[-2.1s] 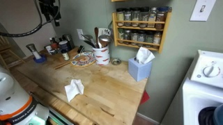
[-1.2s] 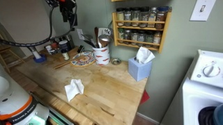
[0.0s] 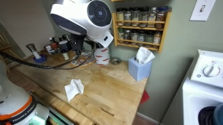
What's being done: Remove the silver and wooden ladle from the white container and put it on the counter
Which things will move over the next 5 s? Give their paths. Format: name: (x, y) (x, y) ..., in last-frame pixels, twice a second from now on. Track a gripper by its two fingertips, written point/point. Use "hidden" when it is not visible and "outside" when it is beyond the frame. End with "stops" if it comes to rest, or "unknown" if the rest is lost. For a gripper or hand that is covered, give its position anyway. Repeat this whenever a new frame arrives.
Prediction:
gripper: (93, 46)/(91, 33) (96, 46)/(95, 32) (103, 45)/(102, 32) (105, 40)/(105, 26) (102, 37)/(102, 24) (101, 33)/(100, 20) (101, 30)/(99, 21) (99, 25)/(99, 24) (97, 19)/(96, 18) (90, 8)/(90, 7) (87, 1)/outside

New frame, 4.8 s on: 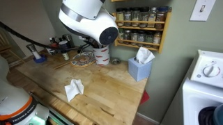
silver ladle with wooden handle: hidden (97, 37) (96, 32) (101, 33) (106, 36) (112, 54) (117, 70) (118, 82) (119, 84) (117, 87) (111, 92)
gripper: (88, 4)/(87, 2) outside outside outside (100, 5)/(100, 3) (105, 27)/(105, 26) (107, 45)/(106, 44) (102, 59)/(102, 59) (103, 61)/(102, 60) (101, 64)/(100, 64) (99, 69)/(98, 68)

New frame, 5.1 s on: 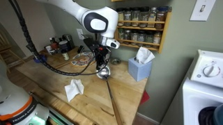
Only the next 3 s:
gripper: (98, 70)/(98, 69) (99, 72)/(98, 72) (99, 73)/(99, 72) (101, 74)/(100, 72) (105, 72)/(101, 66) (109, 67)/(102, 58) (108, 53)/(99, 46)

